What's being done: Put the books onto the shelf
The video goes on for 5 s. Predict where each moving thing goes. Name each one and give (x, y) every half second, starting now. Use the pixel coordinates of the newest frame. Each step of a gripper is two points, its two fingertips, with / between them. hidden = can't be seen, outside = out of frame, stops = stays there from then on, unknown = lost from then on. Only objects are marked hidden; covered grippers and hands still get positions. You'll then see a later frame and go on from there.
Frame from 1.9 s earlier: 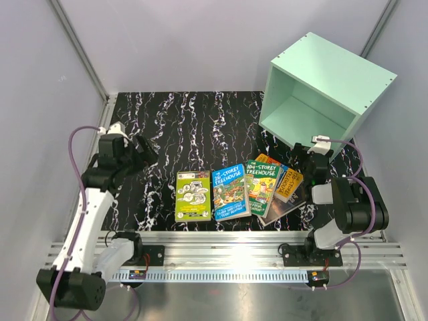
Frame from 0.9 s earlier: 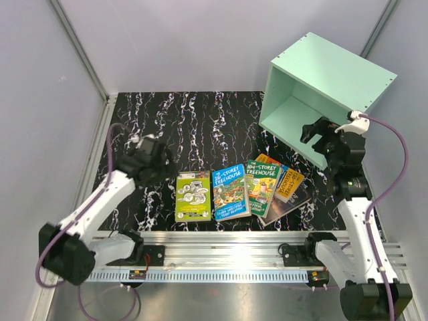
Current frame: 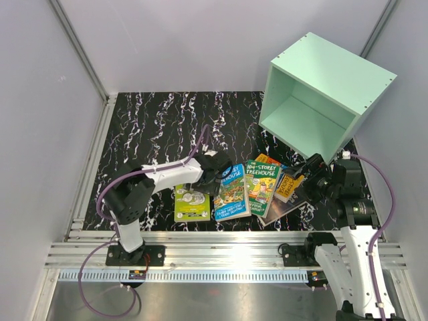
lime green 65-Storey Treehouse book: (192, 197) (192, 197) (200, 180) (215, 151) (230, 158) (184, 210) (171, 212) (171, 212) (172, 211) (173, 209) (174, 207)
robot's left gripper: (190, 190)/(209, 194) (202, 191)/(202, 191) (202, 163)/(203, 164) (199, 136)/(199, 136) (230, 116)/(230, 116) (241, 144)/(241, 144) (175, 167)/(195, 159) (146, 215)/(167, 201) (148, 228)/(168, 213) (160, 221)/(176, 208) (159, 218)/(170, 210)
robot's right gripper: (284, 170)/(295, 188) (283, 178)/(295, 196) (280, 175)/(290, 193) (270, 159)/(273, 178) (267, 124)/(259, 141) (260, 133)/(253, 150) (244, 145)/(255, 159) (199, 182)/(219, 187) (181, 198)/(200, 201) (186, 207)/(190, 208) (188, 206)/(188, 206)

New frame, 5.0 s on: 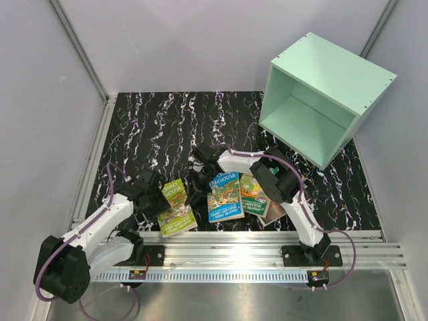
lime green 65-Storey Treehouse book: (174, 208) (172, 190) (180, 174) (181, 166) (184, 149) (193, 128) (175, 135) (167, 130) stops
dark green 104-Storey Treehouse book: (258, 189) (258, 189) (258, 189) (258, 189) (258, 189) (258, 189) (258, 189) (258, 189) (258, 189) (254, 187) (249, 185)
robot's left gripper: (160, 218)/(170, 211) (153, 202)/(171, 188) (152, 183)/(169, 168) (175, 168)/(181, 161) (174, 149)/(181, 143) (183, 123)/(187, 116) (183, 99)/(183, 99) (171, 135)/(181, 122) (184, 192)/(202, 184) (201, 202)/(218, 193) (215, 197)/(228, 189)
robot's right gripper: (188, 206)/(188, 206) (186, 190)/(186, 190) (198, 172)/(198, 172) (199, 168)/(199, 168) (193, 150)/(206, 162) (194, 148)/(207, 159) (191, 125)/(193, 139) (198, 138)/(204, 150) (242, 194)/(264, 203) (239, 199)/(259, 207) (241, 206)/(260, 217)

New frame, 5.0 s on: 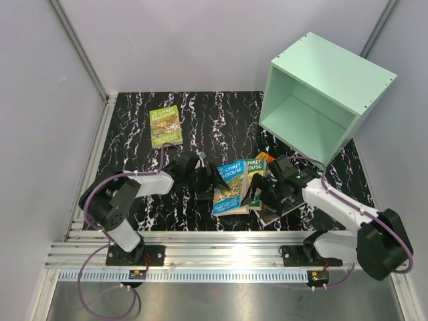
blue 26-Storey Treehouse book: (231, 189) (233, 188) (232, 190) (231, 191) (233, 195) (235, 201) (235, 204) (280, 151) (327, 96) (354, 67) (347, 88)
robot's left gripper: (215, 197)/(229, 189) (219, 197)/(233, 190) (217, 199)/(231, 194) (215, 202)/(230, 197) (216, 206)/(231, 201) (219, 209)/(233, 204) (221, 211)/(235, 207) (216, 189)/(233, 187) (191, 185)/(210, 182) (183, 190)/(201, 187) (179, 200)/(197, 196)
robot's right gripper: (241, 206)/(259, 217) (238, 195)/(253, 209) (245, 198)/(258, 213) (236, 194)/(248, 207) (242, 202)/(246, 206) (247, 209)/(252, 217) (244, 219)/(247, 223) (239, 192)/(242, 195) (284, 106)/(289, 109) (345, 103)/(347, 108) (344, 102)/(345, 108)

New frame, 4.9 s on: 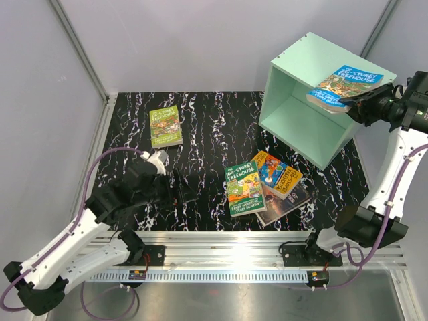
blue 26-Storey Treehouse book: (345, 88) (359, 84) (356, 78) stops
dark green 104-Storey Treehouse book: (245, 189) (245, 189) (245, 189) (245, 189) (245, 189) (245, 189) (245, 189) (245, 189) (243, 189) (240, 189) (236, 194)
orange 130-Storey Treehouse book: (276, 175) (276, 175) (276, 175) (276, 175) (276, 175) (276, 175) (276, 175) (276, 175) (268, 169) (258, 161) (257, 157)
robot's left gripper: (179, 200)/(197, 196) (180, 200)/(197, 195) (184, 198)/(203, 194) (188, 193)/(207, 190) (193, 193)/(212, 191) (204, 200)/(222, 198) (209, 205)/(226, 203) (213, 200)/(231, 197) (218, 194)/(236, 191) (223, 191)/(240, 187) (220, 190)/(238, 186)
robot's right gripper: (342, 102)/(343, 107) (355, 100)/(356, 105) (354, 94)/(355, 99) (356, 79)/(363, 103) (364, 104)/(374, 130) (314, 181)/(325, 205) (286, 193)/(293, 213) (269, 184)/(285, 202) (255, 180)/(269, 195) (243, 174)/(254, 188) (242, 189)/(246, 194)

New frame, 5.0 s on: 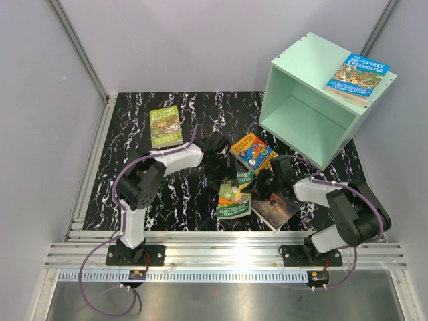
dark green 104-Storey Treehouse book: (236, 195) (246, 189) (316, 69) (337, 72) (358, 77) (370, 80) (370, 80) (371, 81) (373, 83) (375, 84) (366, 75)
robot's left gripper: (221, 191)/(238, 186) (218, 179)/(236, 175) (198, 187)/(216, 184) (192, 186)/(210, 183) (195, 189)/(213, 186) (197, 187)/(215, 184) (197, 187)/(215, 184) (198, 187)/(216, 184) (202, 190)/(219, 188) stops
robot's right gripper: (243, 192)/(246, 195) (252, 185)/(255, 187) (321, 68)/(325, 73) (380, 71)/(380, 77) (384, 75)/(384, 84) (383, 63)/(383, 89) (374, 72)/(379, 96) (382, 90)/(392, 115) (375, 100)/(386, 126) (379, 105)/(381, 112) (376, 98)/(376, 98)

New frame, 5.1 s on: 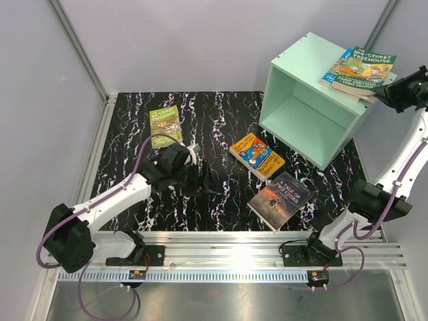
dark green 104-Storey Treehouse book: (363, 73) (356, 70) (352, 69) stops
dark A Tale of Two Cities book: (280, 201) (280, 201) (280, 201) (280, 201) (280, 201) (279, 201) (275, 197) (278, 192) (282, 173) (278, 174) (276, 164)
robot's left gripper: (202, 194)/(218, 191) (202, 194)/(218, 191) (201, 195)/(218, 193) (208, 195)/(225, 193) (235, 187)/(253, 186) (245, 189)/(263, 190) (251, 195)/(268, 197) (245, 209)/(262, 211) (227, 195)/(240, 190) (234, 169)/(243, 164) (263, 163)/(265, 162)
robot's right gripper: (375, 92)/(375, 92) (363, 91)/(363, 91) (362, 80)/(372, 105) (343, 137)/(353, 163) (300, 188)/(308, 212) (281, 195)/(291, 216) (283, 201)/(285, 204) (288, 192)/(289, 195) (292, 173)/(293, 176) (286, 174)/(287, 178) (283, 170)/(285, 173)

